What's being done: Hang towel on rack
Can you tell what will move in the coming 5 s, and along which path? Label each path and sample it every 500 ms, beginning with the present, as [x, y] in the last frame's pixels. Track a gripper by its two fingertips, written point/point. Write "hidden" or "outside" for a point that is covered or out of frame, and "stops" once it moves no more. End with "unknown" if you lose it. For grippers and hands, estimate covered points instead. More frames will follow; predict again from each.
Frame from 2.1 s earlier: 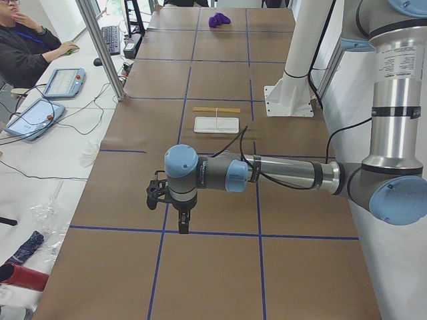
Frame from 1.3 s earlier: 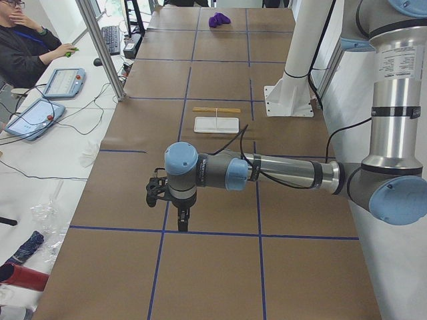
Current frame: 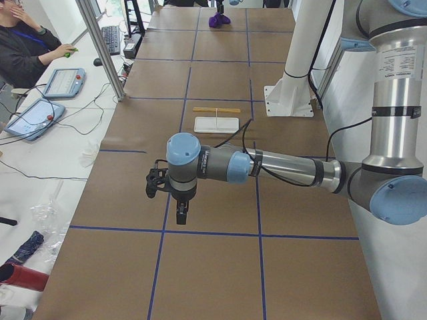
purple towel: [219, 20] [219, 20] [215, 19] [209, 18] [193, 19] [178, 21] [181, 30] [185, 37] [187, 38] stops
robot's left gripper: [182, 221]/[185, 197] [182, 220]/[185, 197] [180, 218]/[184, 194] [161, 197]/[170, 176] [148, 167]/[156, 146] [157, 125]/[158, 103] [171, 86]/[166, 65] [188, 66]/[181, 48] [199, 53]/[193, 37] [200, 48]/[195, 33] [198, 48]/[194, 36]
robot's right gripper: [223, 22]/[220, 17] [222, 23]/[220, 20] [214, 19]/[214, 19] [199, 6]/[199, 6] [187, 6]/[187, 6] [179, 18]/[179, 18] [183, 34]/[183, 34] [186, 34]/[186, 34] [188, 36]/[188, 36] [193, 38]/[193, 38] [195, 37]/[194, 37]

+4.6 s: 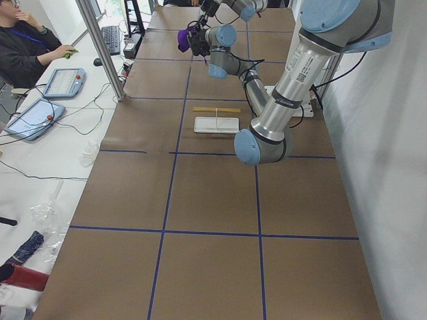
purple towel: [189, 40] [190, 40] [190, 39] [190, 39] [192, 47] [194, 59] [196, 71] [197, 76] [196, 75] [196, 74] [208, 78]
robot's left gripper: [200, 48]/[195, 33] [198, 48]/[194, 36] [196, 47]/[192, 36] [195, 47]/[192, 37] [194, 43]/[192, 39] [193, 40]/[193, 40] [192, 39]/[192, 39] [192, 40]/[192, 39] [193, 39]/[193, 38] [198, 40]/[198, 39] [211, 48]/[210, 47]
robot's right gripper: [194, 38]/[193, 38] [195, 37]/[194, 37] [195, 37]/[195, 37] [195, 36]/[195, 36] [195, 36]/[195, 36] [195, 36]/[195, 36] [197, 35]/[195, 35] [200, 32]/[196, 33] [204, 28]/[200, 29] [203, 25]/[199, 23] [202, 26]/[199, 23]

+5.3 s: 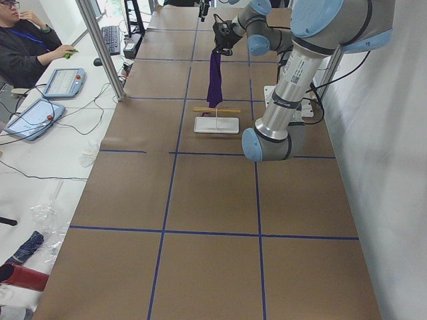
purple towel: [215, 81] [213, 91] [211, 101] [210, 111] [208, 120] stops
robot's left gripper: [214, 53]/[214, 53] [213, 68]/[213, 68] [209, 90]/[209, 90] [204, 108]/[204, 108] [203, 125]/[202, 123] [206, 133]/[201, 125] [199, 133]/[197, 126] [179, 141]/[184, 135] [162, 158]/[168, 144] [153, 184]/[163, 166] [163, 212]/[173, 191]
robot's right gripper: [203, 24]/[201, 21] [205, 24]/[202, 19] [205, 24]/[202, 19] [205, 24]/[202, 19] [204, 24]/[202, 20] [204, 24]/[202, 19] [210, 24]/[207, 18] [213, 20]/[209, 14] [213, 18]/[209, 13] stops

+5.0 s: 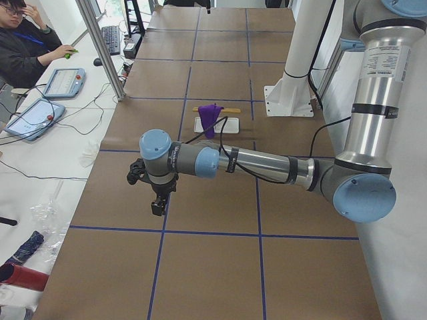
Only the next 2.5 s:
robot's left gripper: [163, 212]/[173, 192] [171, 221]/[178, 199] stops
robot's right gripper: [210, 17]/[209, 13] [209, 17]/[208, 13] [209, 15]/[209, 11] [208, 8]/[209, 4] [210, 4]/[211, 1] [212, 4]/[214, 1]

